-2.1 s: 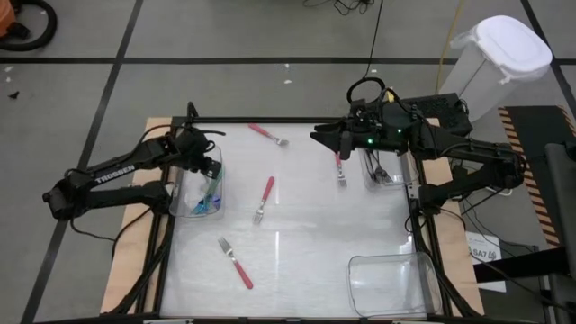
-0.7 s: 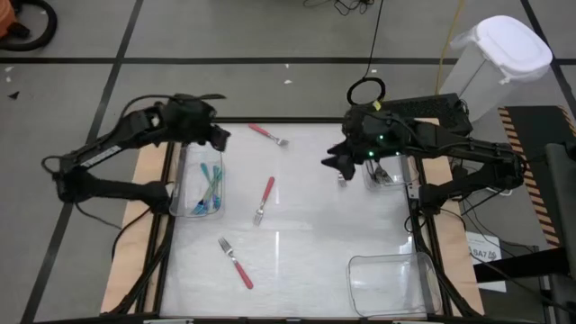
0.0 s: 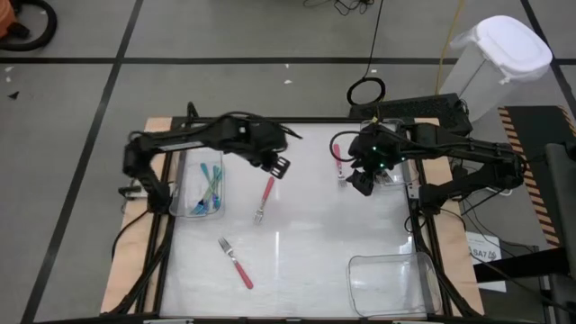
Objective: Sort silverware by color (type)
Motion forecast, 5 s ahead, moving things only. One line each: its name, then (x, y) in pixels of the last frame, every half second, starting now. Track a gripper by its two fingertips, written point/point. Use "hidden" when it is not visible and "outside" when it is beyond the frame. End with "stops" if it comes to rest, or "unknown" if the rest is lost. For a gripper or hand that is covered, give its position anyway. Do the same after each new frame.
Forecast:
robot's left gripper: (270, 161)/(273, 163) (269, 176)/(272, 178) (270, 168)/(274, 170) (273, 171)/(276, 173) (266, 181)/(273, 186) (262, 185)/(269, 191) (259, 179)/(265, 186) (246, 161)/(253, 168) (261, 184)/(268, 188) (266, 195)/(273, 199) (262, 193)/(269, 196)
robot's right gripper: (346, 181)/(350, 168) (353, 182)/(359, 170) (359, 184)/(367, 175) (351, 176)/(360, 172) (348, 175)/(358, 171) (351, 184)/(360, 179) (353, 192)/(361, 185) (353, 193)/(360, 186) (349, 189)/(357, 181) stops

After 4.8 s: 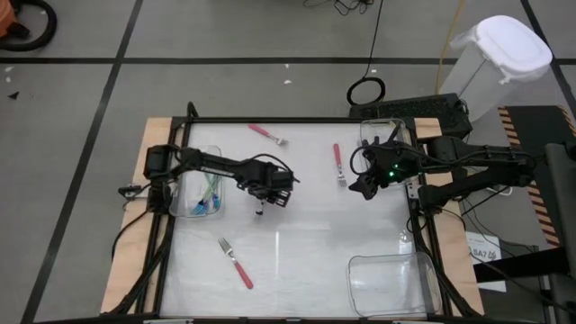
fork with pink handle: (265, 200) (266, 199) (270, 194) (281, 174) (295, 151) (302, 156) (305, 157) (306, 155) (311, 148) (324, 133) (332, 131)
robot's left gripper: (264, 193)/(271, 196) (265, 198)/(272, 201) (267, 200)/(269, 202) (283, 180)/(285, 182) (299, 144)/(301, 146) (303, 148)/(305, 151) (310, 150)/(312, 152) (310, 150)/(311, 152) (307, 150)/(313, 159) (287, 123)/(292, 137) (245, 119)/(252, 131)
robot's right gripper: (349, 188)/(357, 182) (348, 185)/(356, 179) (347, 181)/(356, 175) (342, 169)/(351, 164) (336, 157)/(345, 152) (329, 144)/(334, 139) (322, 141)/(328, 137) (321, 138)/(323, 136) (324, 131)/(325, 131) (341, 118)/(342, 117) (352, 114)/(352, 114)

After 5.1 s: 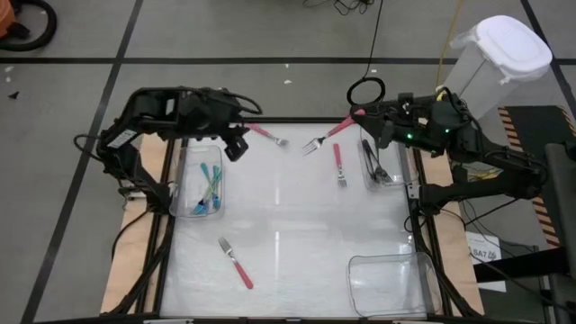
fork with pink handle: (333, 131) (333, 137) (329, 146) (329, 161) (333, 178) (344, 194) (364, 213) (380, 232) (378, 241) (368, 254) (377, 262)
robot's left gripper: (242, 118)/(249, 130) (220, 138)/(227, 146) (229, 174)/(232, 178) (217, 166)/(219, 172) (213, 159)/(215, 165) (213, 159)/(214, 165) (216, 172)/(216, 178) (222, 176)/(222, 183) stops
robot's right gripper: (352, 115)/(352, 115) (350, 121)/(350, 120) (344, 124)/(344, 124) (342, 149)/(342, 149) (343, 164)/(344, 163) (351, 174)/(352, 173) (366, 195)/(366, 195) (378, 210)/(379, 209) (378, 221)/(378, 220) (374, 236)/(374, 235) (382, 245)/(383, 244)

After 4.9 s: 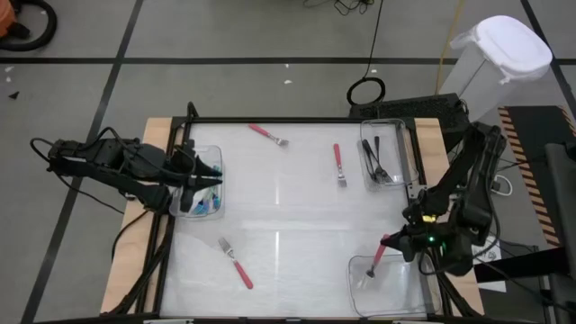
fork with pink handle: (376, 260) (379, 267) (382, 274) (385, 278) (389, 281) (392, 284) stops
robot's left gripper: (224, 175)/(224, 182) (224, 173)/(224, 180) (228, 176)/(229, 182) (233, 185)/(234, 191) (233, 187)/(234, 193) (234, 188)/(236, 192) (256, 205)/(258, 209) (267, 225)/(267, 232) (262, 239)/(261, 246) (236, 267)/(233, 273) (233, 274)/(230, 280)
robot's right gripper: (382, 243)/(382, 242) (382, 253)/(383, 252) (384, 257)/(386, 256) (392, 269)/(397, 265) (409, 280)/(415, 274) (394, 257)/(399, 252) (393, 222)/(398, 214) (395, 211)/(398, 202) (379, 214)/(383, 208) (348, 248)/(351, 242) (330, 245)/(333, 240)

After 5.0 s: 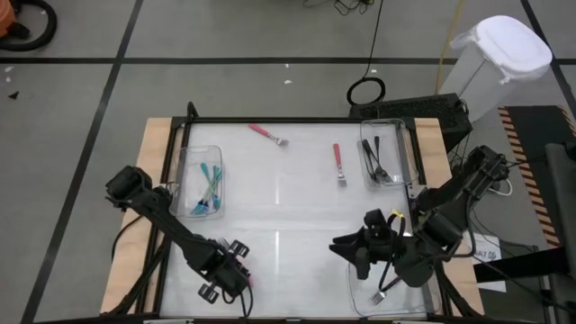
fork with pink handle: (236, 263) (236, 263) (236, 263) (236, 263) (238, 263) (251, 255) (265, 248) (279, 240) (281, 233) (284, 228) (286, 227)
robot's left gripper: (233, 274)/(230, 280) (238, 256)/(235, 262) (238, 259)/(234, 264) (236, 258)/(233, 263) (238, 258)/(235, 263) (243, 263)/(242, 264) (261, 255)/(261, 256) (276, 240)/(276, 242) (277, 228)/(277, 230) (279, 226)/(279, 227) (283, 226)/(283, 228)
robot's right gripper: (330, 245)/(333, 240) (328, 242)/(331, 237) (326, 238)/(330, 233) (322, 235)/(326, 230) (321, 233)/(325, 228) (320, 231)/(324, 226) (312, 214)/(317, 212) (310, 222)/(315, 222) (310, 225)/(315, 224) (310, 223)/(314, 223) (308, 224)/(310, 223)

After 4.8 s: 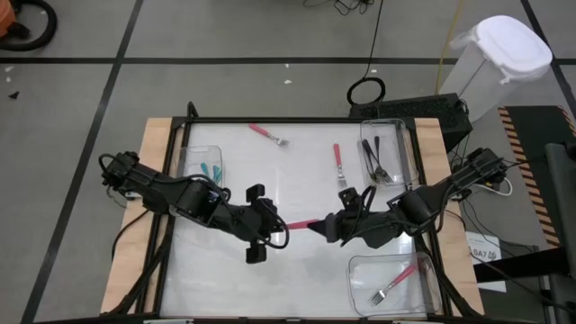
fork with pink handle: (286, 227) (286, 227) (290, 230) (311, 241) (343, 262) (374, 278) (386, 282) (385, 282) (384, 282) stops
robot's left gripper: (283, 226)/(283, 228) (283, 226)/(283, 228) (282, 221)/(284, 231) (279, 226)/(280, 236) (280, 214)/(279, 227) (280, 213)/(279, 226) (282, 206)/(282, 218) stops
robot's right gripper: (308, 224)/(312, 223) (307, 224)/(308, 224) (308, 226)/(309, 225) (333, 232)/(334, 231) (365, 254)/(365, 253) (397, 273)/(398, 272) (410, 271)/(410, 270) (409, 268)/(410, 267) (396, 281)/(397, 280) (397, 279)/(400, 275) (400, 281)/(404, 277)

